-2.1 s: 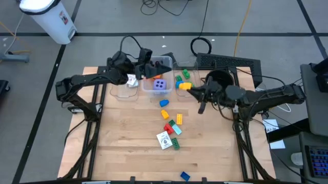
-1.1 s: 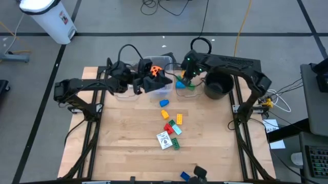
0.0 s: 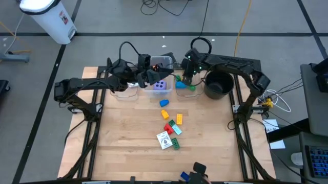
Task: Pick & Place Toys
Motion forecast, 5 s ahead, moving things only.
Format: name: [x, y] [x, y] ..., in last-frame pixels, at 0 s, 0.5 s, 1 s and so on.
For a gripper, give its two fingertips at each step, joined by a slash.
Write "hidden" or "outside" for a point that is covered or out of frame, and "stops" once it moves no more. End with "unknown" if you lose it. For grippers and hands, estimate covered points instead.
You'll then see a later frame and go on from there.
small green square block: [172, 123] [172, 123] [172, 123] [172, 123] [172, 123] [172, 123] hidden hidden [176, 114] [186, 109] [196, 104]
light blue flat brick: [177, 129] [177, 129] [177, 129] [177, 129] [177, 129] hidden hidden hidden hidden hidden [184, 131]
robot's left gripper: [173, 71]/[168, 74] [176, 78]/[171, 81] [174, 101]/[173, 105] [166, 119]/[167, 124] [161, 131]/[162, 139] [157, 139]/[158, 147] [154, 137]/[157, 144] [153, 134]/[156, 140] [156, 137]/[160, 142] [161, 130]/[165, 135] [162, 130]/[165, 136]
robot's right gripper: [182, 76]/[184, 72] [184, 70]/[186, 67] [189, 93]/[190, 90] [187, 118]/[186, 114] [180, 136]/[181, 130] [172, 132]/[174, 128] [170, 132]/[172, 128] [173, 130]/[174, 128] [172, 129]/[173, 127] [173, 124]/[173, 123] [171, 127]/[172, 125]

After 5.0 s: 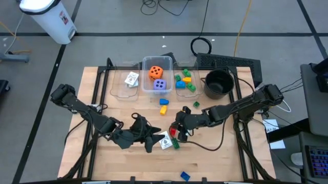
robot's left gripper: [162, 130]/[165, 136] [162, 128]/[166, 135] [162, 128]/[166, 135] [162, 127]/[166, 135] [163, 129]/[166, 137] [163, 132]/[166, 140] [163, 125]/[165, 134] [161, 125]/[162, 134] [157, 119]/[159, 127] [158, 109]/[158, 117] [155, 110]/[155, 118]
robot's right gripper: [171, 127]/[172, 125] [174, 138]/[171, 129] [172, 135]/[170, 129] [171, 132]/[171, 132] [180, 135]/[180, 135] [166, 107]/[166, 107] [164, 98]/[164, 98] [171, 111]/[171, 111] [182, 132]/[182, 132] [170, 133]/[169, 127] [169, 136]/[164, 128]

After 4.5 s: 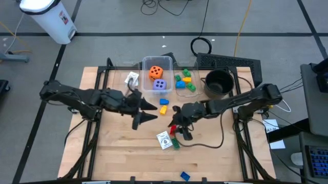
red block: [173, 130] [173, 130] [173, 130] [173, 130] [174, 130] [173, 127] [170, 116] [167, 114] [168, 113] [171, 113] [173, 114]
robot's left gripper: [158, 109]/[158, 117] [155, 110]/[155, 118] [156, 110]/[156, 118] [156, 110]/[156, 118] [155, 110]/[155, 118] [155, 110]/[155, 118] [156, 108]/[156, 117] [158, 98]/[158, 107] [164, 102]/[163, 113] [171, 102]/[169, 113] [177, 109]/[174, 119]
robot's right gripper: [170, 133]/[169, 127] [169, 136]/[164, 128] [176, 135]/[170, 128] [177, 133]/[170, 128] [177, 134]/[171, 128] [175, 132]/[172, 128] [171, 121]/[170, 116] [165, 117]/[165, 112] [170, 118]/[168, 116] [173, 116]/[170, 115] [174, 117]/[171, 116]

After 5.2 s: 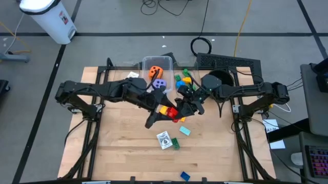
red block: [173, 114] [172, 112] [161, 94] [155, 77] [163, 76] [170, 79] [171, 78] [174, 74] [188, 59] [184, 70] [182, 72]
robot's left gripper: [177, 109]/[174, 119] [177, 109]/[175, 116] [164, 94]/[163, 100] [155, 72]/[157, 74] [166, 72]/[168, 73] [173, 75]/[174, 77] [173, 75]/[174, 76] [171, 66]/[172, 69] [157, 54]/[156, 59] [160, 76]/[157, 83] [167, 84]/[166, 92]
robot's right gripper: [175, 118]/[172, 117] [175, 117]/[171, 116] [172, 109]/[167, 106] [165, 93]/[166, 84] [166, 87]/[172, 77] [168, 84]/[175, 74] [170, 81]/[173, 76] [172, 77]/[175, 72] [185, 63]/[189, 60] [183, 73]/[187, 70] [184, 73]/[186, 71]

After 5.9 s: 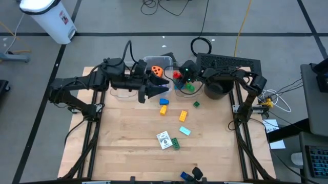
red block: [178, 75] [178, 79] [178, 81] stops
white card box: [164, 140] [164, 140] [164, 140] [164, 140] [164, 140] hidden hidden [164, 140] [153, 140] [147, 141] hidden
robot's left gripper: [169, 82]/[169, 88] [169, 85]/[169, 92] [165, 106]/[164, 115] [158, 128]/[157, 138] [165, 141]/[166, 150] [177, 147]/[181, 153] [168, 136]/[172, 138] [167, 137]/[171, 140] [158, 141]/[163, 144] [142, 139]/[146, 142] [137, 144]/[142, 144]
robot's right gripper: [177, 78]/[180, 76] [178, 79]/[182, 76] [178, 75]/[183, 71] [176, 94]/[179, 89] [182, 125]/[184, 117] [194, 140]/[194, 132] [196, 149]/[196, 142] [195, 147]/[196, 139] [196, 146]/[196, 139] [195, 144]/[196, 137] [193, 140]/[194, 133]

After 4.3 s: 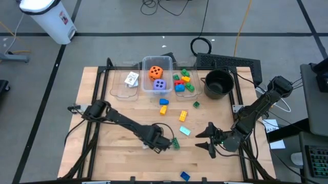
robot's left gripper: [144, 140]/[148, 143] [139, 141]/[145, 142] [136, 146]/[142, 145] [133, 137]/[140, 137] [130, 138]/[143, 136] [137, 144]/[150, 139] [136, 142]/[149, 137] [135, 142]/[147, 137] [137, 143]/[149, 137] stops
robot's right gripper: [195, 145]/[196, 138] [194, 142]/[195, 135] [191, 138]/[192, 131] [183, 122]/[184, 116] [183, 100]/[185, 95] [187, 108]/[186, 104] [190, 113]/[189, 109] stops

